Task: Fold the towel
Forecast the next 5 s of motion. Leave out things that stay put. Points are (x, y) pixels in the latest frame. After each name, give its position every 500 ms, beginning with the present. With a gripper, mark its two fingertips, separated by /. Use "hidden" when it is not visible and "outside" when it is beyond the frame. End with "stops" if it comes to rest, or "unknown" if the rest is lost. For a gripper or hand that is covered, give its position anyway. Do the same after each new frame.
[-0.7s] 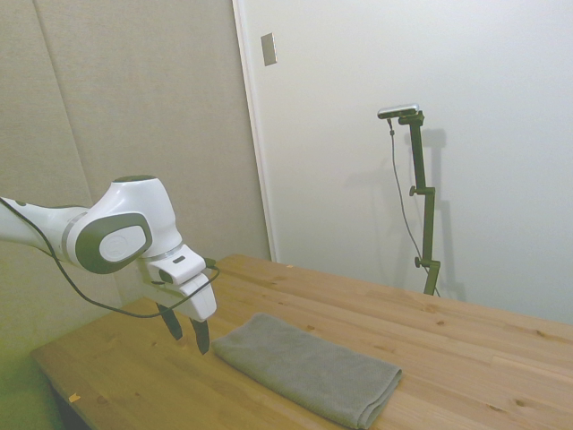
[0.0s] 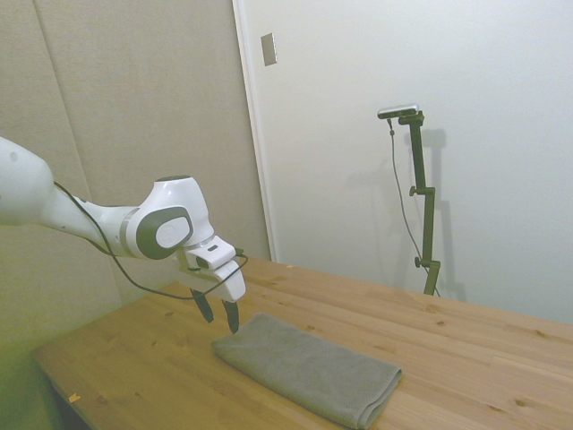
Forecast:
gray towel: (308, 369) (308, 369) (308, 369) (308, 369) (308, 369) (310, 368) (311, 368) (311, 368) (310, 365) (309, 361) (319, 365)
gripper: (233, 330)/(210, 320) (249, 319)/(233, 318) (238, 318)/(226, 319) (238, 327)/(228, 330) (248, 327)/(237, 335) (260, 331)/(247, 341) (265, 328)/(252, 337) (261, 333)/(253, 337) (259, 331)/(256, 332) (263, 318)/(263, 318) (290, 324)/(290, 324)

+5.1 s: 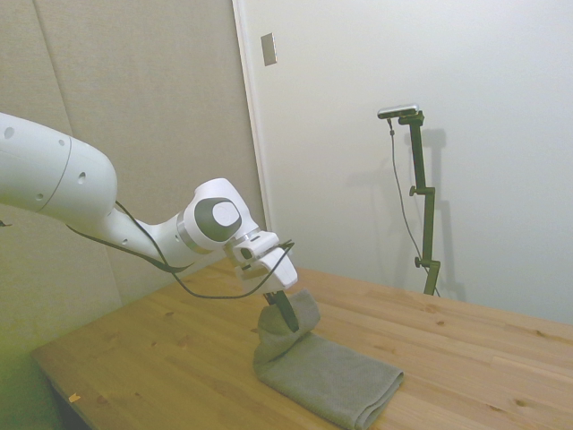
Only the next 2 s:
gray towel: (321, 365) (323, 362) (331, 369) (333, 374) (334, 374)
gripper: (293, 327)/(293, 327) (301, 320)/(301, 320) (313, 335)/(313, 335) (323, 340)/(323, 340) (318, 334)/(315, 332)

